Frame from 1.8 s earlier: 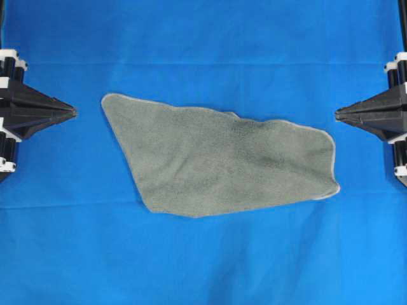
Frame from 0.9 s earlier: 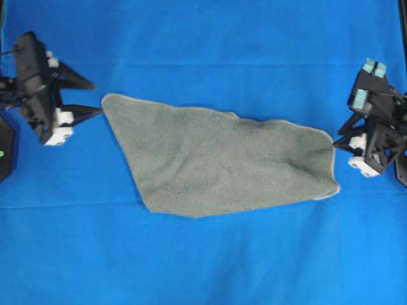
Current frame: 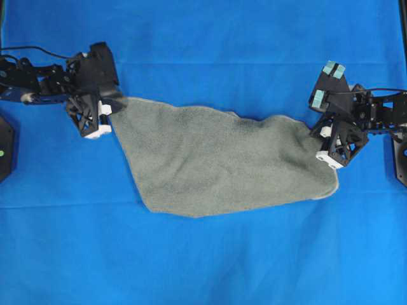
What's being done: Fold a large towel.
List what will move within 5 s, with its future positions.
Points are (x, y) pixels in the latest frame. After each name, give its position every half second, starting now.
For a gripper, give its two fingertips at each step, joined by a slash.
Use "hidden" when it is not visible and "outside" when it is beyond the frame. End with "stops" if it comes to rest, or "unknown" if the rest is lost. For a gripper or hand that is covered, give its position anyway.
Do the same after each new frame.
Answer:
large grey towel: (214, 157) (217, 146) (213, 106) (239, 52) (225, 77) (210, 104) (211, 146) (221, 109) (223, 103) (221, 112) (221, 116)
robot's left gripper: (118, 95)/(121, 108) (116, 79)/(118, 84) (89, 55)/(90, 63) outside outside outside outside outside outside (103, 101)/(105, 107) (114, 148)/(115, 153)
robot's right gripper: (311, 140)/(315, 130) (318, 122)/(322, 111) (354, 80)/(358, 65) outside outside outside outside outside outside (344, 93)/(351, 82) (331, 145)/(336, 135)

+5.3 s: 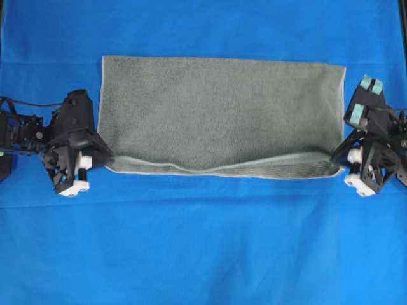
large grey towel: (221, 117) (221, 119) (221, 119) (222, 117) (221, 112) (221, 102) (230, 110) (240, 119) (254, 126) (269, 132) (284, 138)
robot's left gripper: (114, 154)/(115, 163) (109, 108)/(114, 142) (117, 50)/(127, 83) (128, 50)/(134, 72) (118, 60)/(119, 64) (99, 60)/(100, 66) (121, 143)/(120, 150) (224, 236)/(222, 243) (289, 255)/(287, 263) (368, 281)/(367, 289) (255, 253)/(255, 259)
robot's right gripper: (329, 165)/(334, 152) (325, 138)/(341, 104) (324, 80)/(348, 52) (311, 82)/(329, 57) (325, 62)/(333, 52) (344, 75)/(352, 63) (346, 29)/(356, 17) outside outside outside outside

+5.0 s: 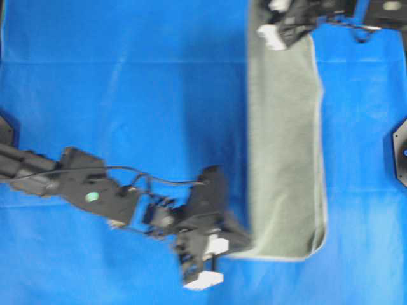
large grey towel: (285, 139) (260, 139) (240, 140) (236, 139) (232, 139) (231, 139) (231, 138) (230, 128) (228, 113) (226, 117) (226, 145)
robot's left gripper: (251, 254)/(251, 259) (185, 248)/(185, 253) (182, 238)/(182, 272) (177, 192)/(179, 231) (163, 72)/(174, 105) (178, 21)/(193, 51) (180, 11)/(196, 34) (193, 23)/(195, 28) outside (175, 17)/(177, 24) (166, 138)/(166, 145)
robot's right gripper: (252, 1)/outside (203, 17)/(209, 6) (200, 23)/outside (220, 20)/outside (290, 52)/(310, 11) (277, 43)/(298, 11) (264, 38)/(284, 11) (271, 29)/(277, 19) outside (292, 18)/(300, 5) (294, 126)/(297, 113)

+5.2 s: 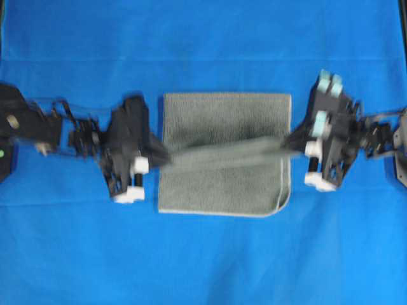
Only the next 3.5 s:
robot's left gripper: (166, 160)/(166, 167) (167, 185)/(166, 191) (163, 184)/(160, 217) (149, 192)/(139, 231) (70, 119)/(59, 164) (31, 89)/(31, 128) (41, 94)/(41, 132) (41, 94)/(41, 132)
robot's right gripper: (290, 149)/(292, 136) (280, 177)/(282, 165) (275, 209)/(278, 171) (294, 197)/(296, 149) (378, 122)/(385, 69) (377, 81)/(399, 42) (357, 101)/(375, 65) (357, 103)/(373, 67)

